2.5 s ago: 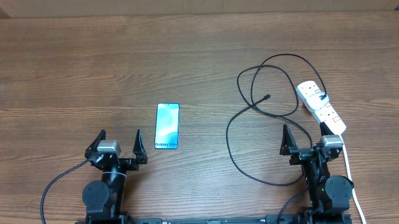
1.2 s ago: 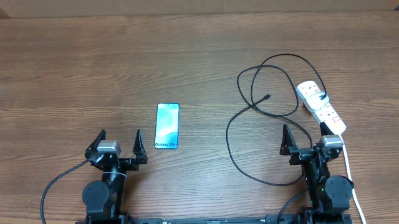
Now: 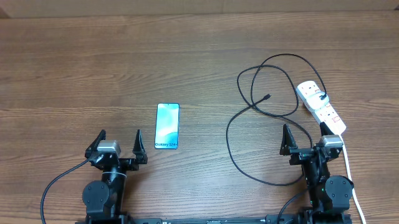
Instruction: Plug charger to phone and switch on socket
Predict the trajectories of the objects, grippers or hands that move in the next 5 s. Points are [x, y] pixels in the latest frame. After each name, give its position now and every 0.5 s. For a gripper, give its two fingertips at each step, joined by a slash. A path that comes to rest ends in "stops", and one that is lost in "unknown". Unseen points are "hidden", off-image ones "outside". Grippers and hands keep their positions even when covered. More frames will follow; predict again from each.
robot's left gripper: [105, 132]/[138, 131] [105, 132]/[138, 131] [108, 129]/[142, 131] [108, 120]/[143, 125] [121, 101]/[155, 101] [142, 100]/[173, 101] [146, 121]/[175, 120] [152, 122]/[180, 121] [151, 128]/[178, 126] [151, 128]/[178, 127] [154, 128]/[175, 128]

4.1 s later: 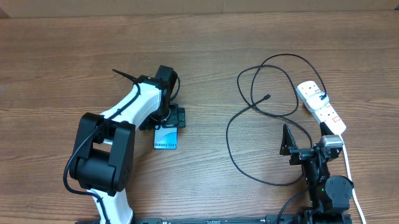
Galaxy smartphone: [166, 126] [167, 127] [168, 127] [175, 128] [194, 128] [212, 122] [218, 116] [219, 115] [218, 113] [212, 110] [209, 103]
robot's left gripper: [151, 128]/[178, 126] [152, 128]/[177, 128] [154, 128]/[175, 128] [167, 133]/[187, 131] [186, 134]/[204, 126] [212, 127]/[222, 111] [216, 124]/[224, 105] [216, 123]/[224, 105] [215, 121]/[224, 104] [205, 115]/[219, 103] [203, 107]/[217, 95]
robot's right gripper: [285, 126]/[320, 123] [285, 126]/[319, 123] [285, 126]/[319, 123] [285, 126]/[319, 123] [285, 126]/[319, 123] [285, 126]/[320, 123] [285, 126]/[319, 123] [285, 126]/[319, 123] [285, 126]/[319, 123] [285, 126]/[319, 123] [269, 134]/[288, 128]

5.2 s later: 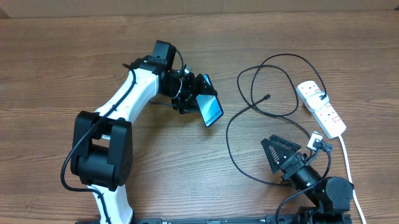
Galaxy smartphone: [208, 101] [208, 99] [207, 98] [206, 97] [206, 97] [208, 97] [211, 97] [212, 98] [213, 100] [218, 99] [211, 98]
robot's left gripper: [201, 107]/[214, 93] [200, 105]/[212, 89] [202, 105]/[213, 89] [202, 105]/[213, 89] [202, 105]/[213, 89] [204, 104]/[214, 87] [205, 105]/[216, 88] [207, 106]/[219, 90] [207, 109]/[223, 88] [183, 96]/[201, 79] [110, 110]/[147, 108]
robot's right gripper: [262, 141]/[271, 137] [258, 147]/[273, 142] [247, 136]/[269, 135] [205, 116]/[232, 110] [206, 107]/[225, 104] [206, 106]/[220, 103] [206, 105]/[217, 103] [213, 104]/[217, 104] [214, 105]/[215, 104] [226, 101]/[226, 101] [219, 103]/[219, 103]

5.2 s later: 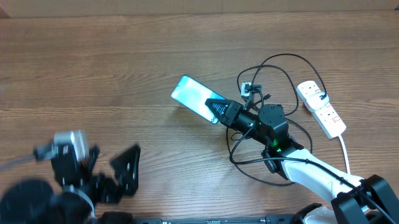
Galaxy smartphone: [199, 100] [203, 124] [194, 119] [181, 126] [173, 132] [174, 138] [173, 136] [174, 136] [181, 131] [187, 128] [188, 128]
robot's left gripper: [100, 149]/[136, 146] [121, 165]/[144, 150] [152, 158]/[158, 137] [155, 151]/[153, 132] [162, 146]/[162, 127] [167, 135]/[167, 126] [169, 126]/[169, 125] [169, 127]/[169, 126] [176, 123]/[176, 122] [189, 115]/[189, 115] [191, 118]/[191, 117]
robot's right gripper: [207, 104]/[207, 104] [211, 126]/[211, 126] [203, 123]/[203, 123] [192, 131]/[192, 131] [182, 138]/[182, 138] [180, 142]/[180, 142] [181, 138]/[181, 139] [184, 133]/[193, 149] [220, 117]/[241, 130] [255, 87]/[279, 104] [256, 98]/[266, 106]

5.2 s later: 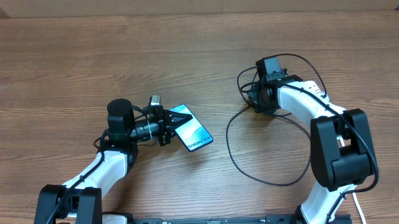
Galaxy smartphone: [189, 128] [190, 129] [176, 127] [168, 127] [156, 125] [143, 123] [140, 123] [139, 123] [145, 114] [158, 107] [167, 107]
black charging cable: [272, 112] [273, 113] [270, 119] [267, 123] [266, 123] [266, 123] [266, 123] [268, 124] [267, 126] [263, 129] [260, 129]
robot's left gripper: [191, 118]/[191, 118] [192, 119]/[192, 119] [176, 114]/[176, 113] [171, 117]/[171, 116] [169, 116]/[169, 115] [140, 111]/[140, 111] [140, 112]/[140, 111] [141, 113]/[140, 112] [147, 104]/[147, 104] [170, 95]/[170, 95] [173, 94]/[173, 94]
robot's right gripper: [257, 99]/[262, 104] [259, 98]/[259, 98] [232, 109]/[232, 109] [209, 133]/[236, 130] [202, 138]/[223, 135] [207, 135]/[226, 132] [213, 143]/[217, 142] [223, 148]/[223, 148] [221, 161]/[221, 161] [203, 177]/[203, 177] [199, 168]/[199, 168]

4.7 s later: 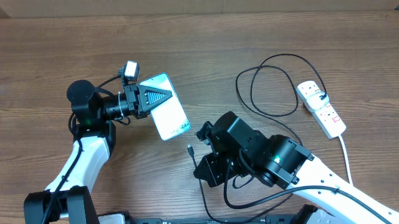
Galaxy smartphone: [164, 106] [170, 108] [170, 109] [173, 110] stops
robot's left gripper: [170, 94]/[170, 94] [176, 95]/[176, 95] [176, 96]/[176, 96] [177, 96]/[177, 96] [181, 101]/[181, 100] stops
robot's right gripper: [197, 175]/[197, 175] [198, 167]/[198, 167] [201, 169]/[201, 168] [197, 176]/[197, 176] [201, 171]/[201, 171] [198, 169]/[198, 169] [191, 157]/[191, 157] [197, 163]/[197, 163] [194, 167]/[194, 167] [193, 164]/[193, 164] [194, 164]/[194, 164]

